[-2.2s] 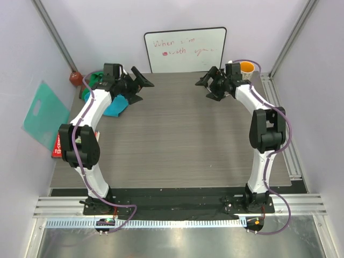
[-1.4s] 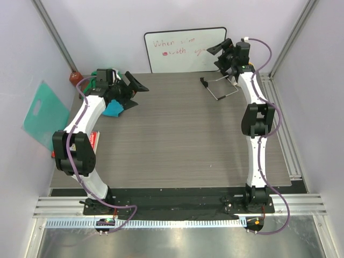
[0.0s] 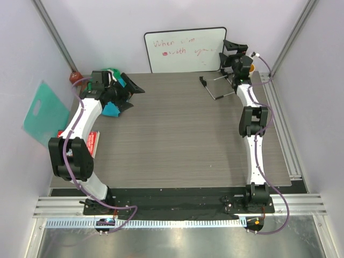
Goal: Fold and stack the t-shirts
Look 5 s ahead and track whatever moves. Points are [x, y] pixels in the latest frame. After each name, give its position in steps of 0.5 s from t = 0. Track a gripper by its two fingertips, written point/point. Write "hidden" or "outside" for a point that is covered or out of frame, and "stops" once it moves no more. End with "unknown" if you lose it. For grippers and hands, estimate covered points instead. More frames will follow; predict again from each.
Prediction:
robot's left gripper: [134, 104]/[143, 91] [135, 109]/[144, 95] [137, 107]/[146, 93] [138, 107]/[147, 93] [133, 84]/[140, 69] [129, 61]/[130, 48] [142, 63]/[141, 50] [142, 62]/[140, 49] [143, 66]/[141, 54] [153, 68]/[151, 56] [163, 78]/[163, 66]
robot's right gripper: [224, 41]/[220, 53] [222, 46]/[219, 58] [221, 46]/[218, 58] [219, 40]/[216, 51] [207, 52]/[205, 64] [203, 64]/[201, 76] [200, 71]/[198, 84] [207, 71]/[204, 84] [208, 70]/[205, 83] [208, 71]/[205, 84] [206, 73]/[203, 86]

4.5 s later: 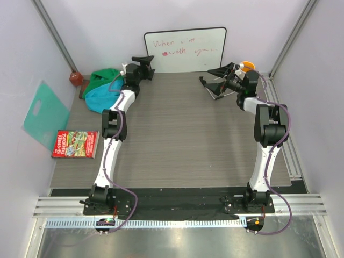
robot's left gripper: [155, 69]/[153, 56] [164, 79]/[164, 67] [154, 62]/[153, 50] [150, 54]/[149, 41] [148, 54]/[146, 41] [140, 58]/[137, 46] [153, 67]/[152, 55] [160, 84]/[161, 72] [153, 78]/[158, 66] [139, 107]/[146, 94] [140, 110]/[147, 98]
robot's right gripper: [207, 72]/[205, 85] [204, 73]/[201, 86] [197, 68]/[194, 80] [190, 80]/[191, 93] [196, 83]/[198, 96] [196, 87]/[198, 100] [196, 93]/[199, 106] [197, 94]/[201, 106] [201, 78]/[209, 88] [208, 85]/[219, 94] [205, 87]/[215, 97]

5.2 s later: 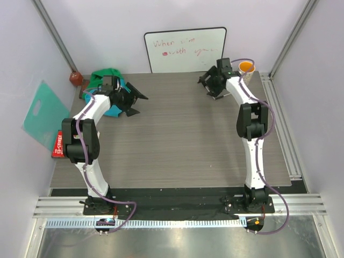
wire stand with black feet: [219, 85] [219, 85] [219, 85] [221, 89] [218, 97] [223, 107] [237, 114] [243, 115] [255, 125] [262, 138] [264, 146]
robot's left gripper: [140, 111]/[147, 99] [135, 114]/[142, 101] [132, 115]/[139, 102] [133, 116]/[140, 103] [134, 106]/[139, 93] [134, 109]/[140, 96] [135, 110]/[142, 97] [138, 112]/[145, 99] [140, 113]/[148, 100] [141, 118]/[149, 105] [141, 117]/[149, 105]
robot's right gripper: [199, 83]/[208, 93] [205, 77]/[212, 89] [207, 82]/[212, 90] [210, 85]/[210, 85] [208, 98]/[208, 99] [215, 112]/[215, 112] [231, 118]/[231, 118] [237, 117]/[237, 117] [247, 128]/[247, 128] [250, 139]/[250, 139] [252, 145]/[252, 145]

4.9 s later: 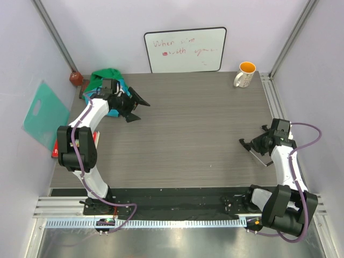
robot's left gripper: [141, 118]/[149, 105] [141, 115]/[149, 103] [142, 113]/[150, 101] [142, 113]/[149, 100] [140, 113]/[148, 101] [138, 113]/[144, 100] [135, 104]/[142, 91] [112, 102]/[116, 88] [108, 96]/[110, 81] [115, 111]/[118, 97] [96, 116]/[102, 100]
robot's right gripper: [251, 145]/[252, 146] [251, 145]/[252, 147] [247, 150]/[250, 161] [249, 141]/[253, 156] [246, 121]/[248, 136] [228, 80]/[234, 91] [215, 62]/[219, 71] [175, 89]/[180, 96] [179, 98]/[184, 104] [181, 101]/[187, 107] [186, 104]/[192, 110]

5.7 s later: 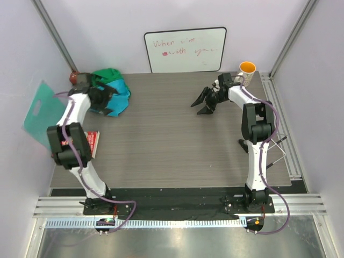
white mug with orange interior: [245, 74] [245, 74] [245, 74] [245, 74] [245, 74] [245, 74] [245, 74] [245, 74] [244, 75] [243, 76] [223, 78]
robot's left gripper: [115, 109]/[120, 94] [133, 110]/[140, 97] [126, 108]/[133, 94] [119, 110]/[125, 95] [119, 110]/[125, 95] [118, 111]/[124, 97] [117, 111]/[123, 96] [116, 112]/[123, 97] stops
robot's right gripper: [192, 107]/[197, 113] [192, 112]/[198, 119] [193, 104]/[198, 111] [196, 110]/[202, 117] [216, 105]/[222, 114] [236, 78]/[242, 88] [250, 67]/[257, 77] [252, 66]/[259, 75] [250, 69]/[256, 78] [249, 73]/[251, 77] [247, 78]/[248, 79]

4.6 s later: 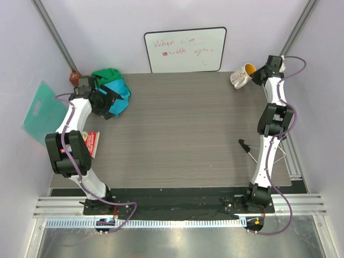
white mug with orange interior: [243, 76] [217, 79] [191, 82] [193, 82] [192, 84] [191, 86] [185, 90] [185, 91] [188, 90] stops
robot's left gripper: [115, 114]/[122, 99] [116, 114]/[123, 100] [123, 116]/[131, 102] [125, 117]/[133, 103] [126, 118]/[134, 104] [129, 118]/[136, 105] [160, 103]/[165, 92] [174, 96]/[178, 84] [181, 100]/[185, 88] [181, 100]/[185, 89] [181, 103]/[184, 94]
robot's right gripper: [249, 76]/[251, 78] [243, 78]/[244, 79] [201, 81]/[202, 82] [201, 81]/[202, 82] [199, 85]/[200, 86] [198, 84]/[200, 85] [193, 90]/[194, 91] [192, 91]/[194, 92] [195, 90]/[197, 91] [195, 90]/[197, 91] [193, 87]/[196, 89]

